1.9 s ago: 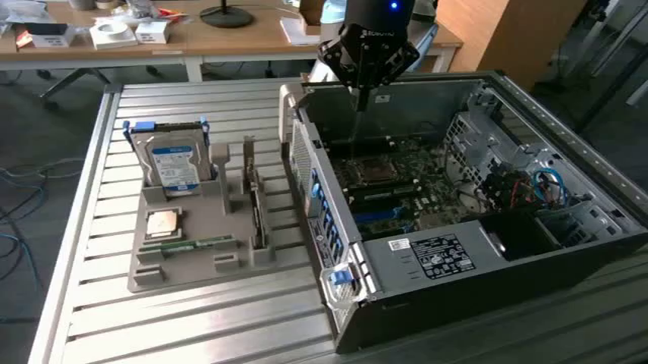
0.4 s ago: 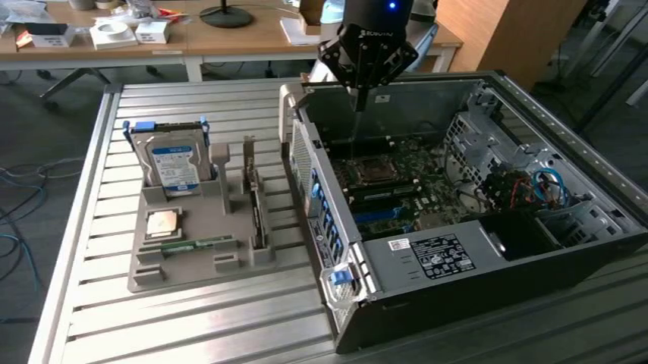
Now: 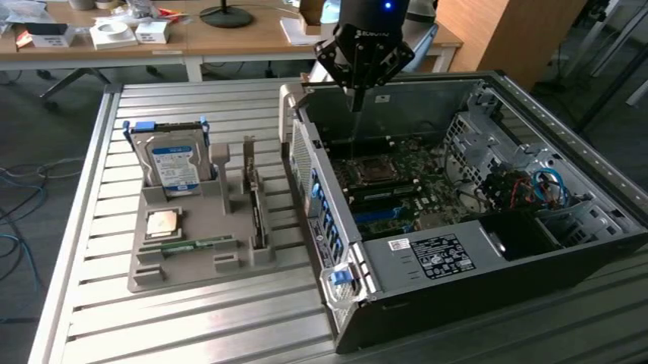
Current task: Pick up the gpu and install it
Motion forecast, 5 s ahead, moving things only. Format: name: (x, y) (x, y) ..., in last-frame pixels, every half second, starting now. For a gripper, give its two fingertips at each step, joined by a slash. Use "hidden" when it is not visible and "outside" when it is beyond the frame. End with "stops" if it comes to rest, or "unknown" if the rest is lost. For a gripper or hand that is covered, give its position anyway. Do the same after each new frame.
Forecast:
gripper: (354, 108)/(353, 108) (348, 109)/(348, 109) (342, 109)/(341, 109) (335, 110)/(334, 110) (330, 110)/(329, 110) (325, 111)/(324, 111) (320, 111)/(320, 111) (316, 112)/(316, 112) (312, 112)/(312, 112) (308, 113)/(308, 113) (306, 113)/(305, 113)

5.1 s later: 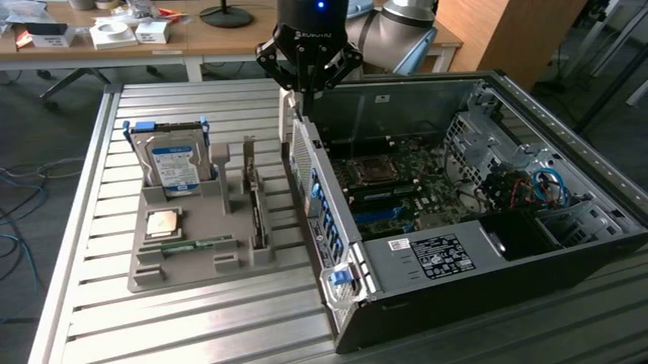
gripper: (306, 113)/(305, 113) (306, 113)/(305, 113) (305, 113)/(305, 113) (304, 113)/(303, 113) (302, 113)/(302, 113) (302, 113)/(302, 113) (300, 113)/(300, 113) (296, 114)/(296, 114) (290, 114)/(290, 114) (283, 115)/(283, 115) (278, 116)/(277, 116)

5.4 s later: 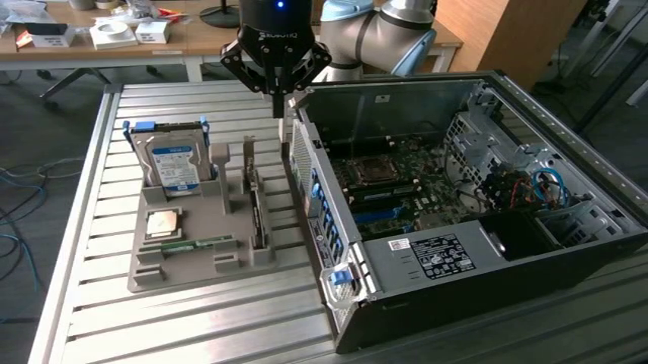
gripper: (278, 116)/(277, 116) (277, 116)/(277, 116) (276, 116)/(276, 116) (275, 116)/(275, 116) (273, 116)/(273, 116) (271, 116)/(271, 116) (269, 117)/(269, 117) (267, 117)/(267, 117) (266, 117)/(266, 117) (262, 118)/(261, 118) (258, 118)/(257, 118)

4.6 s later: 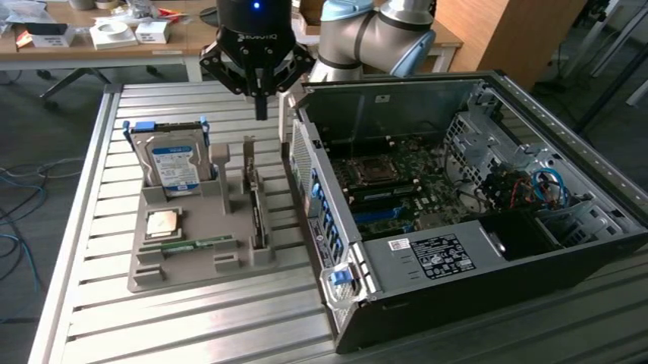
gripper: (261, 118)/(261, 118) (257, 118)/(256, 118) (253, 119)/(252, 119) (252, 119)/(252, 119) (252, 119)/(252, 119) (252, 120)/(252, 120) (253, 122)/(252, 122) (253, 125)/(253, 125) (254, 128)/(253, 128) stops

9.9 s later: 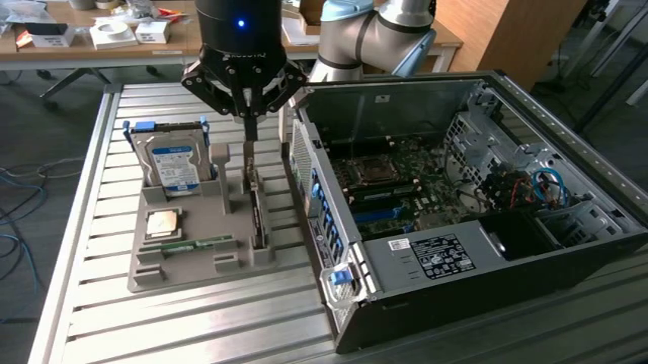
gripper: (252, 138)/(251, 138) (259, 138)/(244, 139) (264, 137)/(239, 139) (267, 136)/(236, 139) (267, 136)/(236, 139) (267, 137)/(236, 139) stops

